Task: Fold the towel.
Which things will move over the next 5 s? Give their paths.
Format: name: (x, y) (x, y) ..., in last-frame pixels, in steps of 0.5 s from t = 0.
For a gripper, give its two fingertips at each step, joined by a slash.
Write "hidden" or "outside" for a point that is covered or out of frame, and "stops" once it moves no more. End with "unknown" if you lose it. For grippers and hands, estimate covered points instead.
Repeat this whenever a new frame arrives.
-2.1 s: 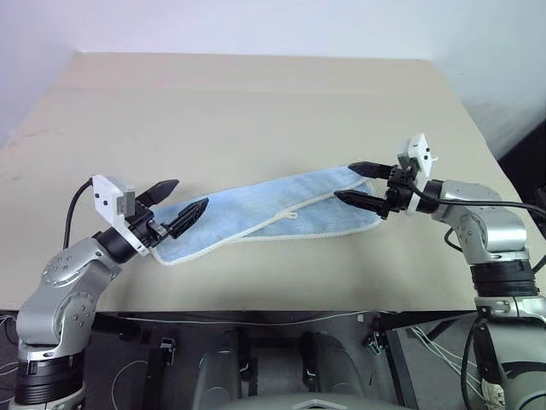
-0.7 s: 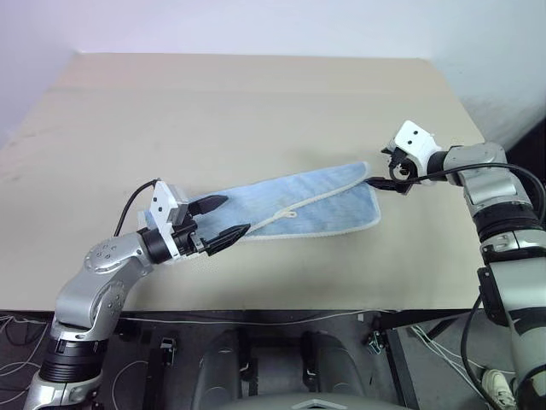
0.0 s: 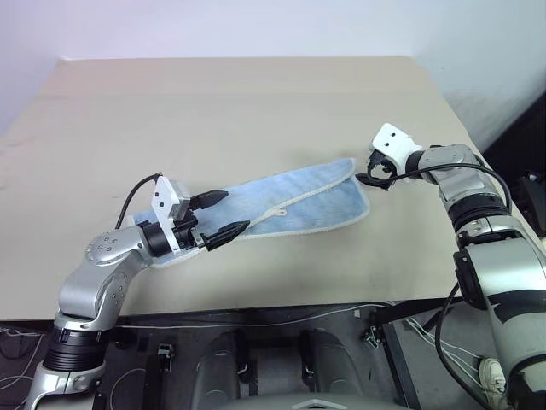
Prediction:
light blue towel: (254, 210) (253, 210) (253, 210) (253, 210) (249, 203) (242, 190) (235, 178) (233, 180) (234, 180) (235, 181) (231, 178)
left gripper: (229, 192)/(250, 221) (227, 196)/(248, 224) (225, 197)/(247, 225) (221, 195)/(244, 223) (207, 200)/(231, 229) (186, 211)/(213, 239) (165, 222)/(195, 250) (154, 231)/(183, 261) (155, 231)/(179, 262) (157, 244)/(169, 260) (140, 222)/(144, 225)
right gripper: (369, 149)/(355, 175) (363, 152)/(351, 176) (348, 151)/(341, 174) (336, 160)/(335, 171) (326, 136)/(326, 141) (316, 85)/(315, 92) (306, 34)/(305, 44) (305, 40)/(303, 50) (308, 45)/(306, 55) (310, 49)/(309, 58) (317, 50)/(315, 59)

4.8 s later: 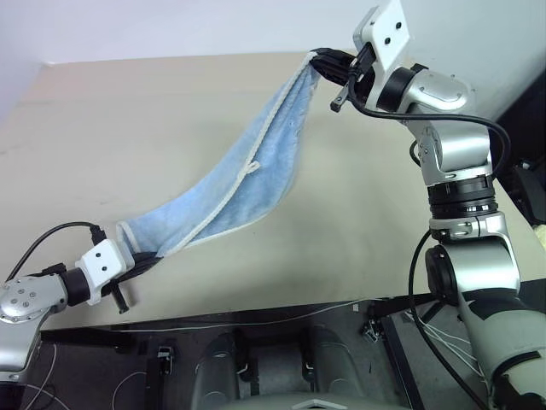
light blue towel: (236, 181) (224, 173) (216, 129) (232, 86) (238, 149) (243, 213) (241, 220) (241, 217) (243, 211) (245, 205) (244, 205)
left gripper: (158, 254)/(162, 257) (114, 173)/(116, 176) (91, 114)/(92, 118) (110, 77)/(111, 80) (110, 163)/(111, 166) (110, 249)/(112, 251) (112, 246)/(114, 249) (119, 220)/(121, 223) (135, 208)/(136, 210) (139, 197)/(141, 200) (135, 191)/(146, 199)
right gripper: (311, 51)/(310, 61) (325, 49)/(323, 56) (346, 41)/(344, 47) (366, 30)/(364, 35) (374, 129)/(373, 135) (382, 229)/(381, 235) (379, 224)/(377, 231) (367, 201)/(365, 207) (354, 181)/(352, 187) (350, 171)/(348, 177) (345, 170)/(341, 183)

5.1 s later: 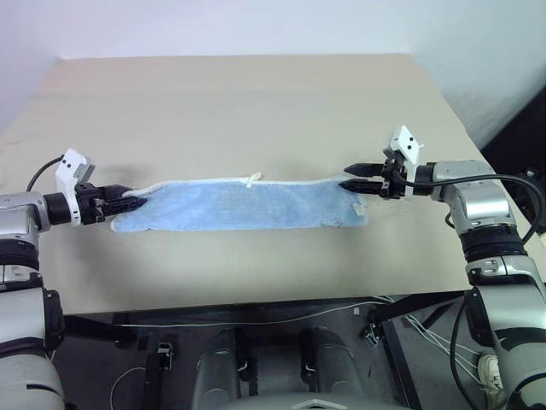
light blue towel: (244, 205) (244, 205) (244, 205) (246, 206) (248, 209) (251, 211) (249, 211) (239, 211) (229, 211) stops
left gripper: (134, 190)/(148, 200) (100, 161)/(125, 177) (167, 188)/(183, 215) (192, 200)/(205, 229) (199, 206)/(212, 235) (206, 211)/(219, 242) (208, 206)/(222, 237) (209, 205)/(224, 235) (206, 209)/(221, 238) (203, 202)/(218, 231) (219, 179)/(230, 197)
right gripper: (344, 170)/(339, 184) (366, 173)/(352, 184) (372, 212)/(364, 206) (369, 226)/(362, 218) (372, 225)/(366, 217) (375, 223)/(370, 217) (351, 214)/(347, 209) (311, 204)/(308, 201) (267, 215)/(264, 214) (261, 216)/(257, 217) (286, 181)/(279, 188)

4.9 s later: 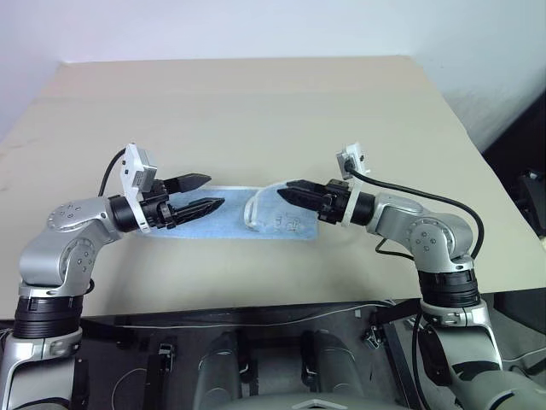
left gripper: (212, 178)/(225, 200) (248, 183)/(249, 185) (262, 210)/(263, 212) (245, 187)/(250, 195) (185, 175)/(203, 185) (125, 213)/(154, 208) (136, 218)/(155, 208) (141, 222)/(154, 207) (139, 228)/(148, 203) (150, 219)/(154, 209) (154, 198)/(156, 193)
right gripper: (286, 184)/(277, 191) (288, 169)/(287, 173) (285, 190)/(284, 194) (287, 194)/(280, 202) (283, 182)/(270, 204) (269, 185)/(257, 220) (271, 183)/(260, 217) (275, 180)/(264, 214) (279, 178)/(267, 211) (283, 174)/(269, 206) (297, 164)/(281, 194)

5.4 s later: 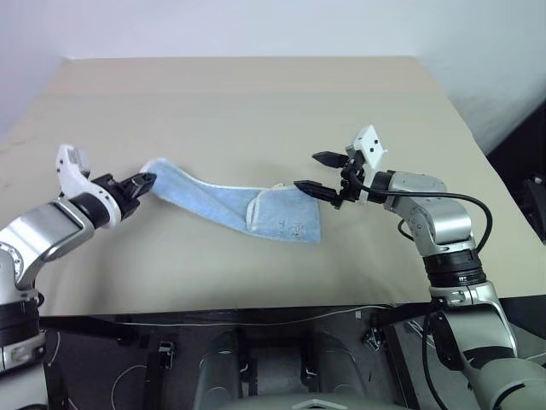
light blue towel: (241, 206) (261, 208) (275, 210) (277, 211) (279, 211) (279, 211) (277, 212) (276, 213) (276, 213) (271, 213) (265, 214)
left gripper: (154, 179)/(156, 175) (233, 188)/(235, 184) (300, 204)/(301, 202) (313, 209)/(318, 207) (278, 199)/(286, 205) (263, 200)/(268, 206) (265, 206)/(267, 210) (255, 206)/(259, 212) (226, 192)/(245, 216) (220, 194)/(241, 222) (218, 197)/(239, 226)
right gripper: (311, 155)/(293, 183) (333, 149)/(310, 171) (351, 145)/(323, 162) (355, 146)/(326, 162) (327, 161)/(312, 171) (291, 182)/(287, 186) (280, 190)/(275, 196) (282, 193)/(274, 202) (314, 201)/(304, 209) (304, 212)/(298, 215) (292, 217)/(289, 215)

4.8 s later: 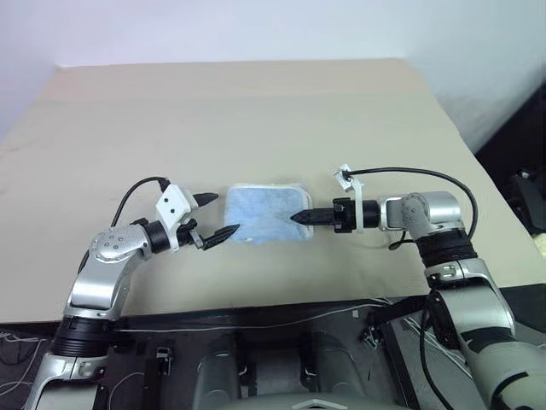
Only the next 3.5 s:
light blue towel: (269, 214) (263, 214) (289, 204) (369, 169) (413, 160) (415, 168) stops
right gripper: (293, 219)/(290, 218) (290, 218)/(288, 216) (313, 208)/(311, 206) (384, 169)/(385, 165) (419, 166)/(422, 161) (425, 186)/(426, 170) (410, 197)/(407, 180) (366, 184)/(352, 194)

